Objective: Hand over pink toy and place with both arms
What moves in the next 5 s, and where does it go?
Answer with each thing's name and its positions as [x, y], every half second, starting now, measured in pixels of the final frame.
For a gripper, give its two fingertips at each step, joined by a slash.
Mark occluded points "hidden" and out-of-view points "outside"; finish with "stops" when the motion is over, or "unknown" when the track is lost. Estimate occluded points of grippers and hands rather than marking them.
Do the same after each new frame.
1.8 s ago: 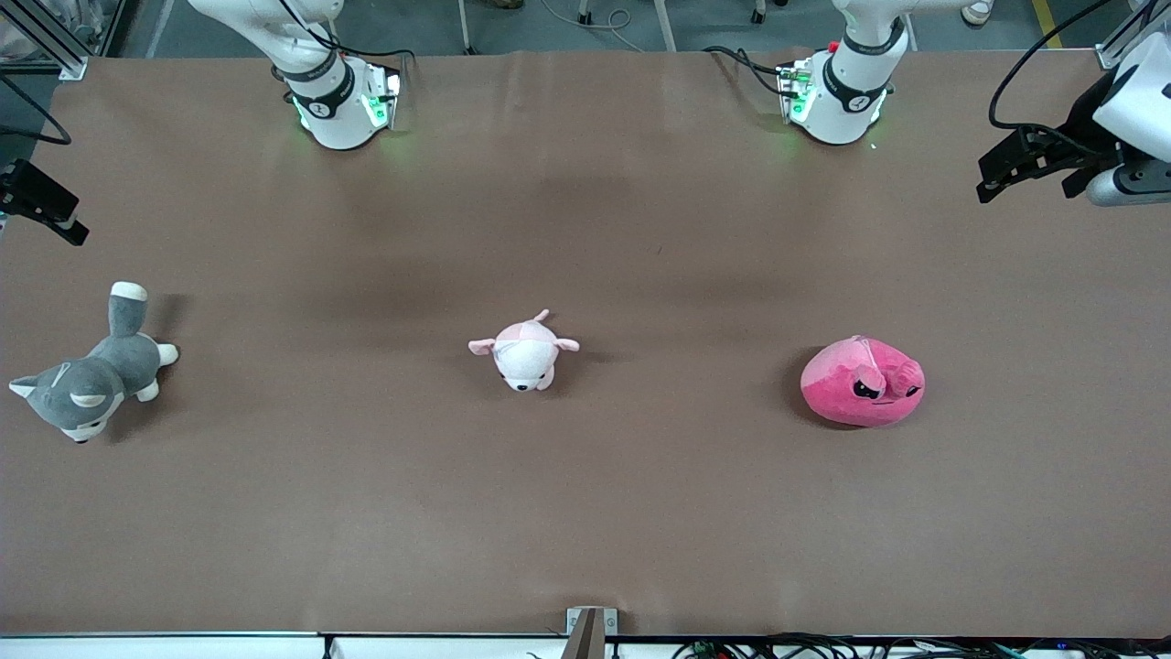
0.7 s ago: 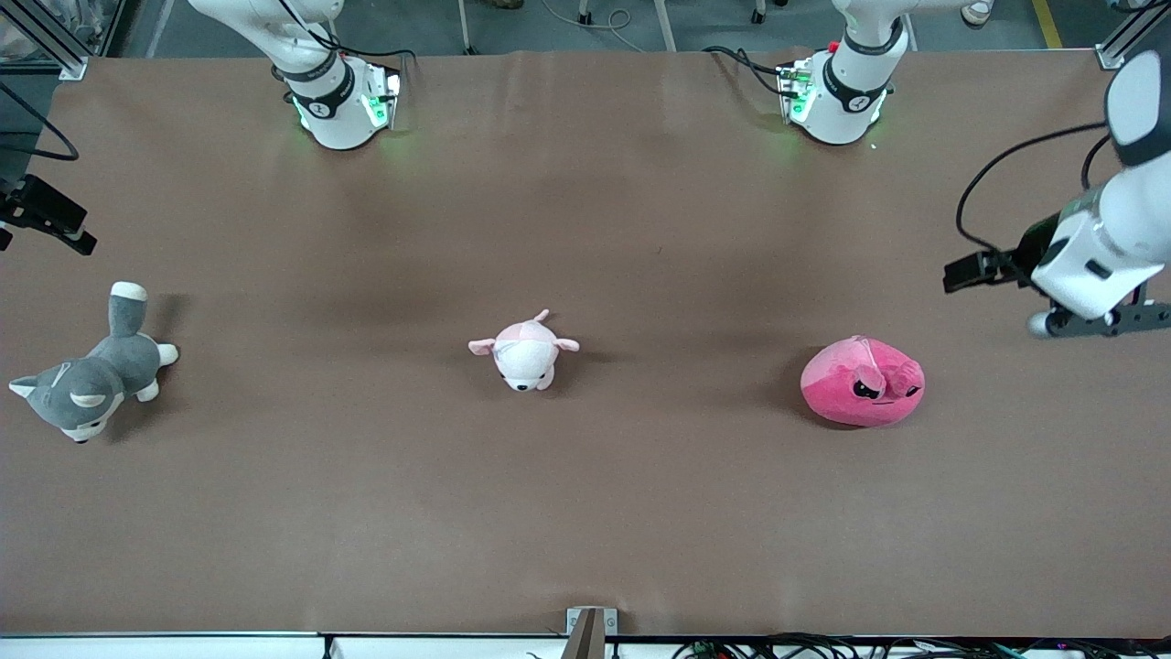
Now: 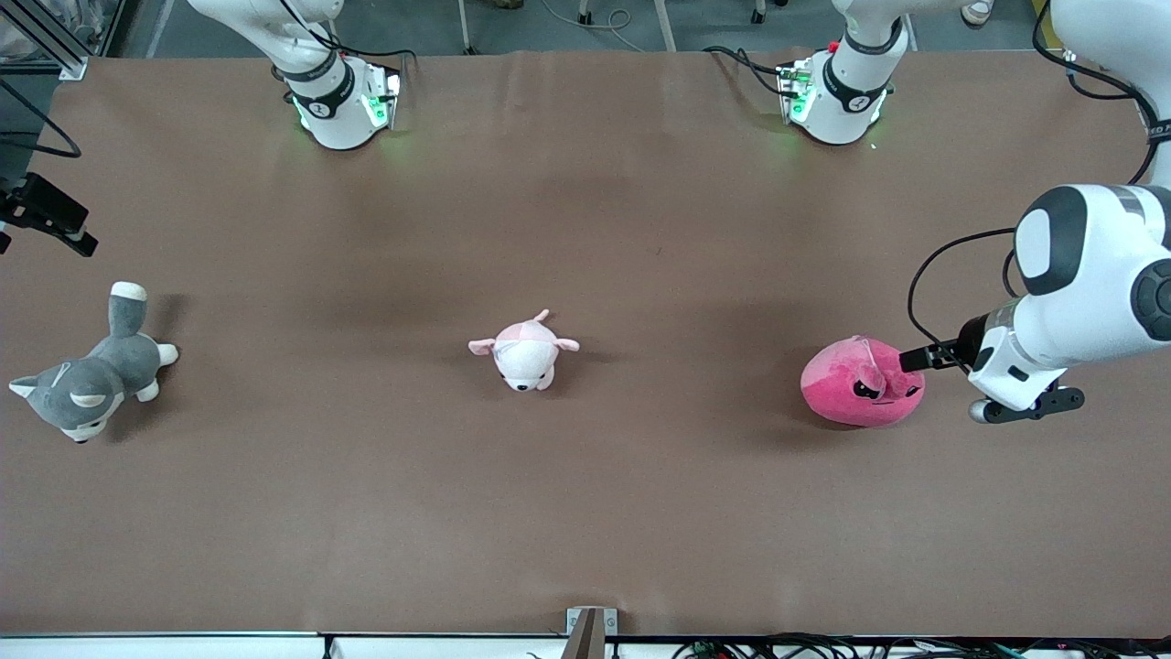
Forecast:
bright pink round plush toy: [862, 381] [862, 381] [822, 382] [783, 384] [736, 373] [624, 334] [526, 267] [493, 258] [461, 267] [451, 267] [448, 271]
robot's left gripper: [906, 366]/[960, 355] [897, 376]/[938, 367] [904, 376]/[912, 375] [850, 377]/[856, 376] [746, 346]/[752, 346] [642, 296]/[648, 296] [544, 230]/[551, 231] [487, 216]/[494, 218] [450, 221]/[457, 222] [441, 223]/[448, 225] [441, 226]/[448, 227]
robot's right gripper: [10, 248]/[90, 251] [7, 248]/[88, 250] [7, 249]/[88, 252] [13, 250]/[94, 252] [11, 249]/[91, 252] [10, 249]/[91, 252] [18, 253]/[98, 255] [28, 253]/[107, 254] [170, 266]/[223, 248] [329, 267]/[363, 246] [363, 250]/[392, 229]

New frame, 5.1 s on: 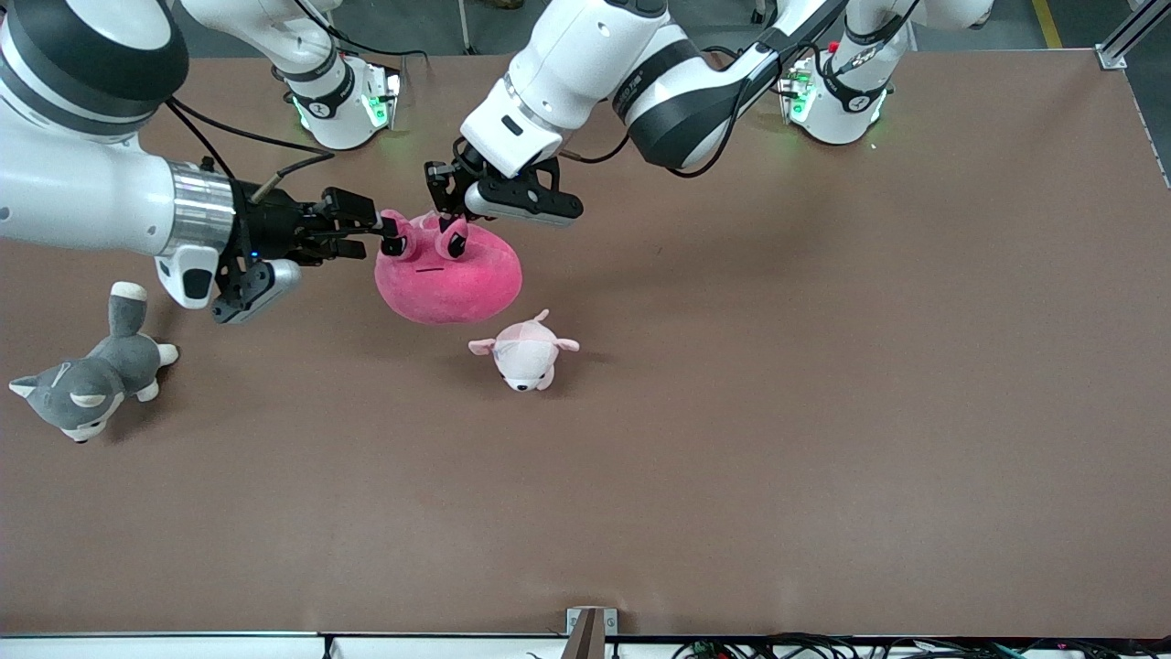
bright pink round plush toy: [448, 271] [445, 273] [445, 273] [441, 275] [436, 277] [366, 289] [304, 306] [285, 341] [275, 364] [289, 364] [295, 360]
robot's left gripper: [441, 227]/[448, 228] [440, 228]/[447, 229] [440, 228]/[446, 229] [438, 230]/[445, 231] [428, 228]/[452, 232] [467, 223]/[535, 227] [691, 273]/[761, 257] [847, 293]/[922, 279] [955, 269]/[1039, 263] [1026, 216]/[1113, 212] [1018, 205]/[1102, 199]
robot's right gripper: [366, 249]/[395, 228] [369, 243]/[399, 221] [382, 241]/[411, 219] [399, 235]/[406, 231] [398, 235]/[405, 231] [356, 229]/[362, 225] [258, 274]/[262, 272] [242, 327]/[246, 325] [231, 335]/[233, 331] [248, 339]/[251, 335] [254, 339]/[255, 335]

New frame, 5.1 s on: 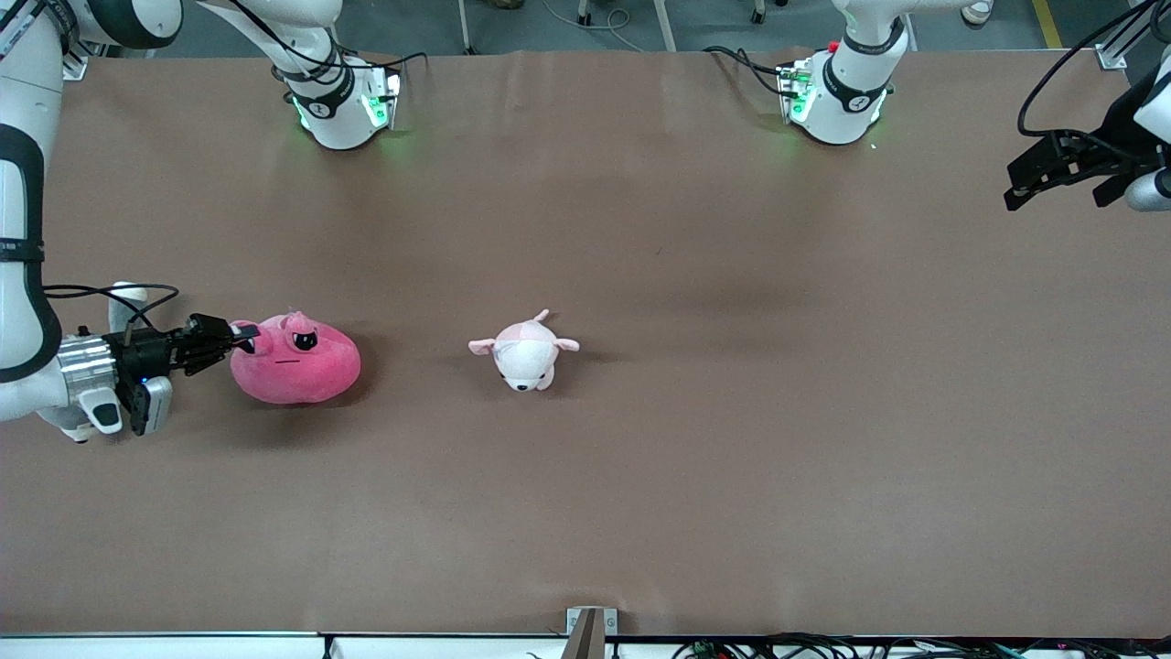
robot's left gripper: [1012, 204]/[1094, 200] [991, 202]/[1072, 201] stops
robot's right gripper: [255, 335]/[257, 331] [259, 331]/[260, 328] [268, 332]/[269, 329] [269, 340]/[271, 335] [262, 354]/[271, 328] [240, 360]/[252, 329] [158, 354]/[180, 315] [109, 331]/[146, 304] [76, 289]/[143, 282] outside/[61, 267] outside/[52, 259]

